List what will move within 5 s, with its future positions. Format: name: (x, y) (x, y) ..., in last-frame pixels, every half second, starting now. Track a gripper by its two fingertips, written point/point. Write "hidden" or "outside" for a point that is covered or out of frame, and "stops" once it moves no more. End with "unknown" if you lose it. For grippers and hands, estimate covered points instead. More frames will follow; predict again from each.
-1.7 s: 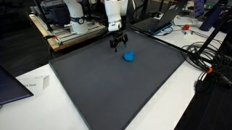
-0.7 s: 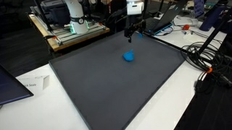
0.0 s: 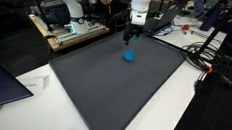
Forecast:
blue dough lump: (128, 56) (128, 56) (128, 56) (129, 56) (130, 53) (132, 48) (131, 36) (129, 23) (127, 11) (125, 8) (123, 11)
gripper: (127, 44)/(136, 40) (127, 51)/(135, 46) (126, 56)/(134, 52) (124, 59)/(130, 55) (125, 59)/(128, 58) (128, 53)/(128, 53) (127, 40)/(127, 40) (123, 31)/(123, 31) (122, 18)/(122, 18) (116, 13)/(122, 12) (111, 12)/(122, 10)

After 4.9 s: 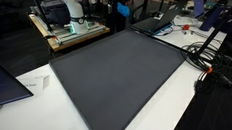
blue dough lump: (124, 10) (120, 22) (116, 34) (113, 46) stops
gripper: (111, 12)/(122, 11) (111, 12)/(123, 10) (110, 16)/(122, 12) (111, 18)/(122, 14) (112, 22)/(123, 19) (111, 25)/(121, 23) (111, 24)/(121, 24) (110, 26)/(120, 26) (109, 32)/(119, 32) (108, 37)/(117, 37) (110, 40)/(119, 39)

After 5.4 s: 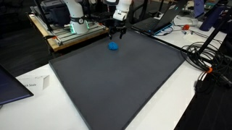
gripper: (111, 39)/(120, 39) (111, 38)/(121, 36) (111, 38)/(121, 34) (110, 40)/(120, 35) (109, 43)/(118, 36) (106, 45)/(115, 38) (105, 47)/(113, 40) (104, 47)/(113, 40) (102, 47)/(111, 40) (103, 45)/(112, 39) (104, 44)/(114, 40)

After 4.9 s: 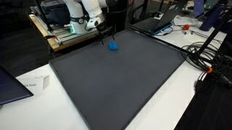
gripper: (104, 45)/(114, 40) (104, 43)/(114, 40) (104, 44)/(114, 40) (100, 45)/(110, 41) (102, 39)/(113, 35) (108, 37)/(119, 34) (111, 39)/(121, 37) (114, 38)/(122, 38) (115, 38)/(123, 39) (113, 41)/(121, 42) (110, 45)/(119, 46)

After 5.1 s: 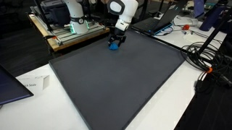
blue dough lump: (113, 46) (113, 47) (116, 40) (118, 34) (124, 19) (131, 5) hidden hidden hidden hidden hidden
gripper: (110, 46)/(118, 46) (112, 49)/(116, 48) (113, 47)/(114, 47) (117, 38)/(117, 38) (123, 24)/(123, 24) (132, 10)/(132, 10) outside outside outside outside outside

